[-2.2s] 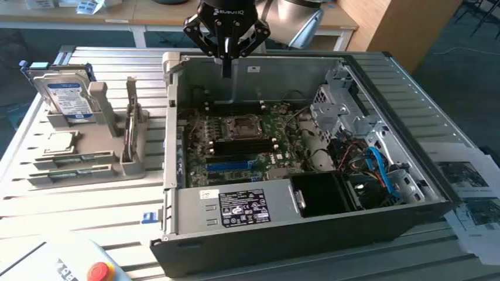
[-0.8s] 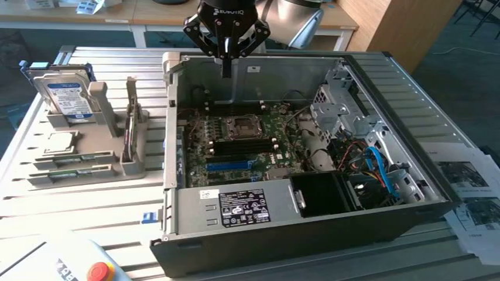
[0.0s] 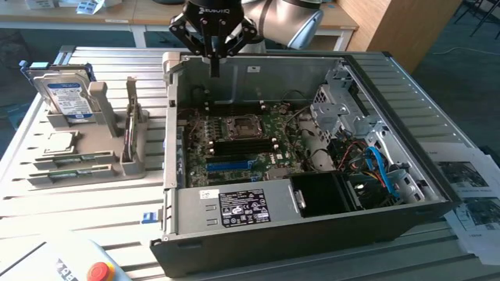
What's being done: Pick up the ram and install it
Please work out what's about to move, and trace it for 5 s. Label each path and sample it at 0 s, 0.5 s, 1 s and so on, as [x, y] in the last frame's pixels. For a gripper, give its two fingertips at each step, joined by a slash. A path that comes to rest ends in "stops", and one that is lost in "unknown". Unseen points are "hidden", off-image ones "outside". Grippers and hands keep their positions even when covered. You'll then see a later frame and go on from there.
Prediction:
gripper: [215, 74]/[215, 74] [205, 74]/[204, 74] [191, 73]/[191, 73] [177, 73]/[177, 73] [163, 73]/[163, 72] [149, 72]/[149, 72] [134, 72]/[134, 72] [120, 72]/[119, 72] [104, 72]/[104, 72] [89, 72]/[89, 72] [73, 72]/[73, 72]

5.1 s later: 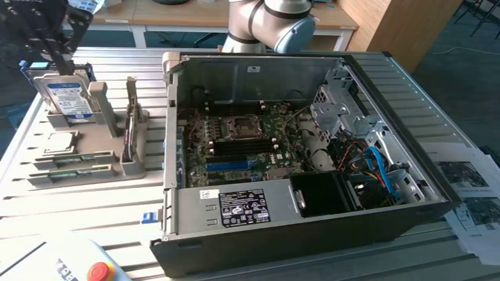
gripper: [70, 72]/[70, 72] [55, 72]/[54, 72] [52, 72]/[52, 72] [45, 72]/[45, 72] [43, 72]/[43, 72] [47, 66]/[47, 66] stops

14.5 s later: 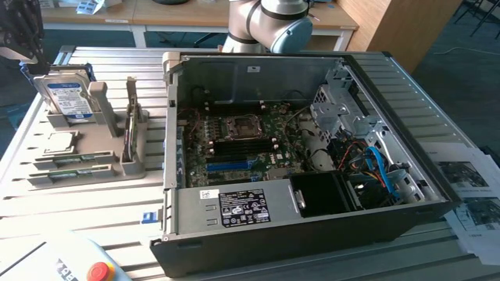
gripper: [42, 72]/[42, 72] [42, 72]/[42, 72] [40, 75]/[40, 75] [40, 76]/[40, 76] [41, 78]/[41, 78] [42, 81]/[42, 81] [44, 84]/[44, 84] [46, 87]/[46, 87] [48, 91]/[48, 91] [50, 94]/[50, 94] [52, 97]/[51, 97]

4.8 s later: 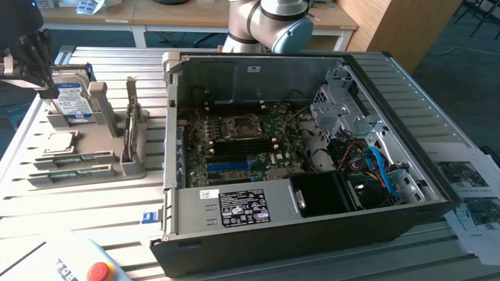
gripper: [51, 96]/[51, 96] [52, 97]/[51, 97] [51, 99]/[51, 99] [49, 103]/[49, 103] [46, 108]/[46, 108] [44, 112]/[44, 112] [44, 112]/[44, 112] [46, 115]/[46, 115] [48, 119]/[48, 119] [51, 122]/[51, 122] [53, 126]/[53, 126]

